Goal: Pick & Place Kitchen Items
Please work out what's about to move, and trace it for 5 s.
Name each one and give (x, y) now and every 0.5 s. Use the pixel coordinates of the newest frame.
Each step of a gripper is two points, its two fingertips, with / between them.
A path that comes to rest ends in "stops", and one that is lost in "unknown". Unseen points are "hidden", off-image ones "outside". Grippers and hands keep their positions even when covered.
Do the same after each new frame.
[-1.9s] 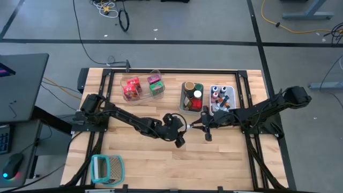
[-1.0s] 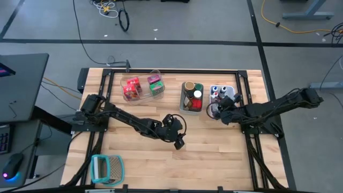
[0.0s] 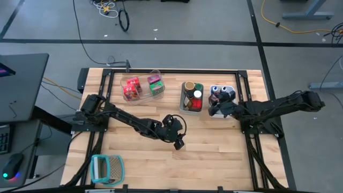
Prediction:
robot's left gripper: (182, 129)/(185, 134) (182, 130)/(185, 136) (174, 124)/(177, 131) (153, 111)/(156, 117) (141, 106)/(146, 111) (135, 100)/(139, 106) (127, 92)/(130, 99) (116, 85)/(120, 92) (125, 98)/(128, 104) (131, 106)/(132, 113) (130, 107)/(131, 113)
robot's right gripper: (210, 98)/(215, 95) (198, 105)/(200, 99) (198, 104)/(200, 99) (198, 104)/(200, 99) (198, 103)/(200, 98) (206, 101)/(207, 95) (212, 95)/(214, 89) (219, 92)/(221, 87) (226, 88)/(230, 84) (221, 98)/(223, 93) (217, 109)/(218, 103)

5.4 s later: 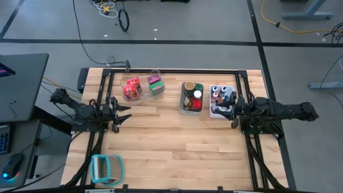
robot's right gripper: (216, 111)/(216, 105) (216, 111)/(216, 105) (219, 120)/(217, 114) (216, 120)/(214, 114) (216, 121)/(214, 115) (215, 120)/(214, 113) (216, 117)/(215, 110) (215, 120)/(213, 114) stops

